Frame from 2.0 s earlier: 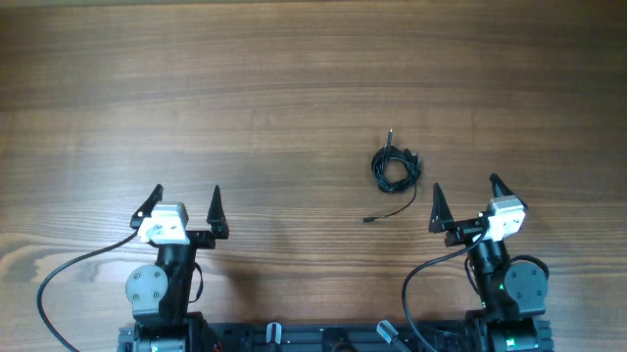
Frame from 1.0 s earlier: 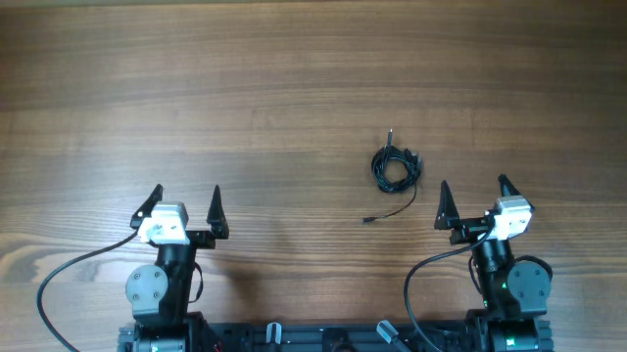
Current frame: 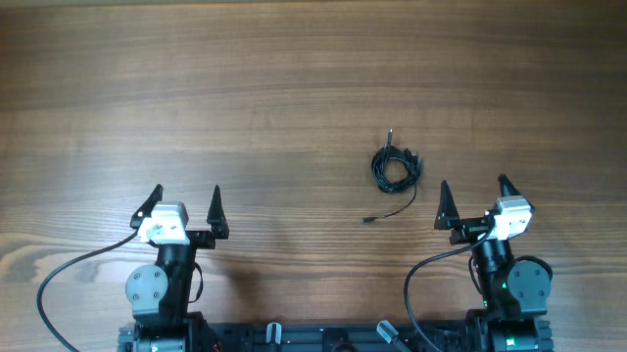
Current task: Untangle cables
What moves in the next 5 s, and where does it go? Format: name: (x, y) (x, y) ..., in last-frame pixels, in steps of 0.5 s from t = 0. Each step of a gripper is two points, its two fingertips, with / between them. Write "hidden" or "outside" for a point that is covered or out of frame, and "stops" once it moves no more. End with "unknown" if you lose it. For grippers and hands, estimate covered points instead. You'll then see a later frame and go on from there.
black coiled cable bundle: (396, 172) (396, 172) (396, 172) (396, 172) (396, 172) (396, 172) (397, 174) (364, 177) (308, 173) (304, 173) (296, 166)
robot's left gripper: (162, 186)/(215, 187) (162, 181)/(215, 183) (162, 152)/(215, 153) (268, 144)/(314, 154) (351, 151)/(393, 165) (357, 167)/(380, 167) (377, 171)/(387, 172) (338, 158)/(338, 158) (281, 165)/(306, 162) (274, 172)/(287, 169) (284, 168)/(284, 168)

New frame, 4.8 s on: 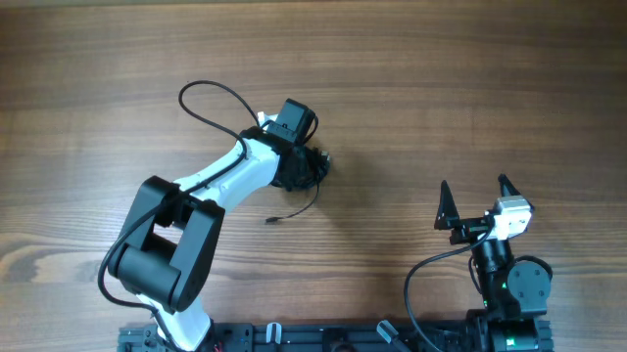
black coiled cable bundle: (303, 171) (287, 157) (289, 149) (304, 145) (320, 143) (328, 144) (330, 145) (332, 146) (334, 147) (337, 149) (324, 135)
robot's left gripper: (284, 169)/(284, 169) (270, 153)/(270, 153) (263, 147)/(263, 147) (287, 145)/(287, 145) (298, 144)/(298, 144) (306, 147)/(306, 146) (316, 151)/(316, 151) (315, 152)/(315, 152) (320, 155)/(321, 154) (342, 160)/(342, 160) (313, 135)/(313, 135)
robot's right gripper: (445, 182)/(499, 176) (445, 182)/(499, 176) (445, 182)/(499, 176) (426, 185)/(446, 192) (383, 211)/(388, 208) (351, 200)/(361, 198) (320, 167)/(326, 167) (330, 168)/(341, 171) (339, 166)/(346, 169) (354, 171)/(360, 175) (389, 161)/(398, 170)

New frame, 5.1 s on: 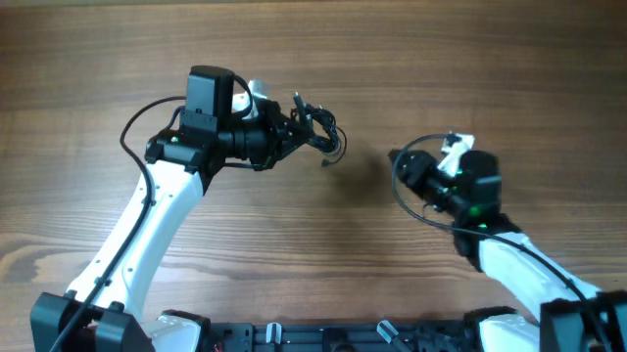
black coiled cable bundle: (320, 131) (354, 138) (357, 136) (357, 123) (357, 115) (362, 133) (370, 145) (384, 151) (379, 148) (372, 173) (371, 179)
robot's left gripper: (313, 134)/(313, 134) (345, 139)/(346, 139) (354, 145)/(354, 145) (356, 142)/(356, 142) (358, 145)/(358, 145) (378, 143)/(378, 143) (379, 143)/(379, 143) (392, 155)/(392, 155) (329, 150)/(355, 138) (337, 143)/(363, 160) (353, 163)/(367, 173)
robot's right gripper: (390, 154)/(399, 162) (367, 164)/(371, 164) (360, 158)/(364, 161) (371, 133)/(375, 137) (376, 125)/(383, 127) (378, 131)/(388, 132) (384, 140)/(380, 165) (380, 142)/(378, 148) (394, 129)/(394, 130) (374, 151)/(375, 151) (372, 156)/(372, 155)

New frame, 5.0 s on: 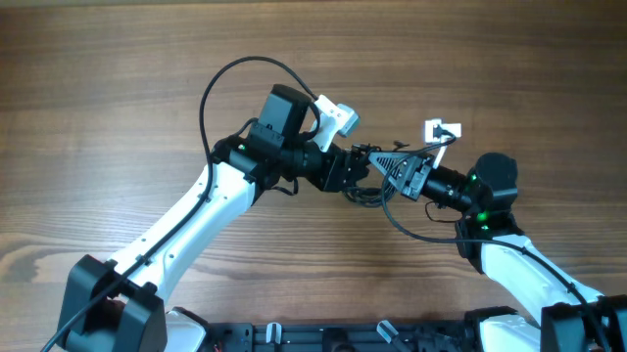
black coiled cable bundle: (371, 179) (371, 173) (344, 130) (347, 127) (363, 128) (376, 138) (378, 141) (373, 140) (366, 141) (375, 142) (377, 141)
robot's left gripper: (353, 163)/(367, 173) (363, 169)/(370, 172) (331, 136)/(332, 135) (334, 136)/(335, 135) (353, 134)/(354, 134) (367, 144)/(368, 145) (366, 142)/(367, 143) (369, 144)/(370, 145) (359, 149)/(360, 149) (361, 143)/(362, 143) (363, 142)/(364, 143)
robot's right gripper: (372, 156)/(372, 155) (375, 149)/(376, 149) (392, 151)/(400, 154) (372, 160)/(375, 162) (362, 159)/(362, 159) (384, 142)/(386, 145) (373, 154)/(376, 153) (372, 159)/(375, 159) (378, 153)/(381, 154) (370, 161)/(374, 164) (372, 162)/(372, 162)

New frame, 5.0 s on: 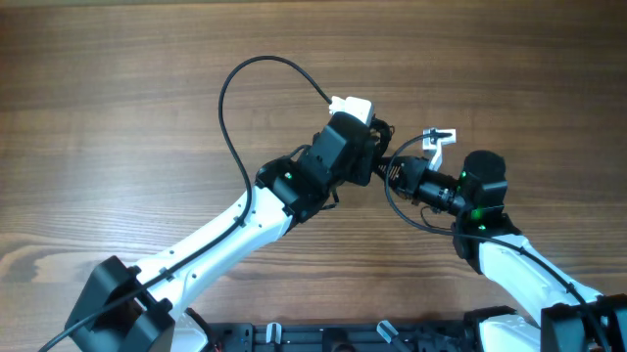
black coiled cable bundle: (377, 141) (385, 150) (372, 137) (359, 131) (363, 130) (358, 134) (369, 142) (382, 154) (396, 169) (402, 159) (401, 161)
robot's left gripper: (363, 142)/(364, 143) (372, 153)/(374, 154) (356, 137)/(357, 137) (350, 139)/(351, 138) (357, 139)/(358, 139) (346, 140)/(347, 140) (385, 162)/(386, 163) (370, 161)/(371, 161) (367, 158)/(393, 181) (370, 154)/(393, 152) (380, 163)/(389, 162)
robot's right gripper: (372, 162)/(372, 162) (380, 152)/(380, 152) (374, 161)/(375, 169) (369, 153)/(366, 169) (364, 154)/(363, 161) (369, 153)/(369, 154) (384, 141)/(388, 147) (418, 155)/(429, 147) (399, 160)/(400, 159) stops

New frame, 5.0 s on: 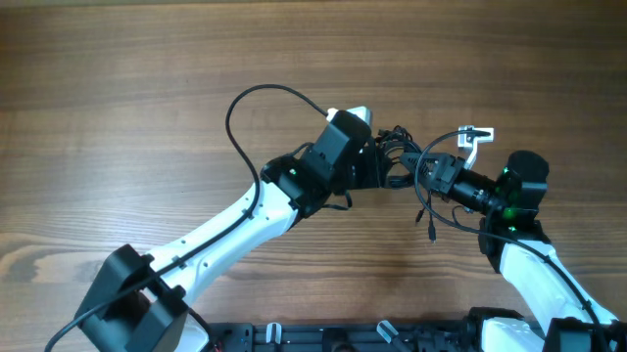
black coiled cable bundle: (401, 161) (383, 149) (365, 136) (361, 131) (370, 135) (370, 136) (367, 131) (361, 110) (357, 110) (368, 127) (369, 134)
robot's left gripper: (380, 163)/(389, 162) (344, 140)/(344, 140) (342, 133)/(342, 132) (354, 139)/(354, 138) (359, 139)/(360, 139) (361, 140)/(362, 140) (366, 142)/(366, 143) (365, 127)/(365, 127) (348, 112)/(348, 112) (364, 132)/(364, 132) (360, 130)/(360, 130)
robot's right gripper: (403, 157)/(403, 157) (418, 158)/(422, 168) (379, 184)/(383, 189) (366, 159)/(368, 163) (368, 155)/(369, 158) (364, 158)/(365, 162) (366, 156)/(366, 161) (362, 181)/(362, 182) (386, 176)/(388, 179) (396, 150)/(403, 151) (390, 155)/(391, 154)

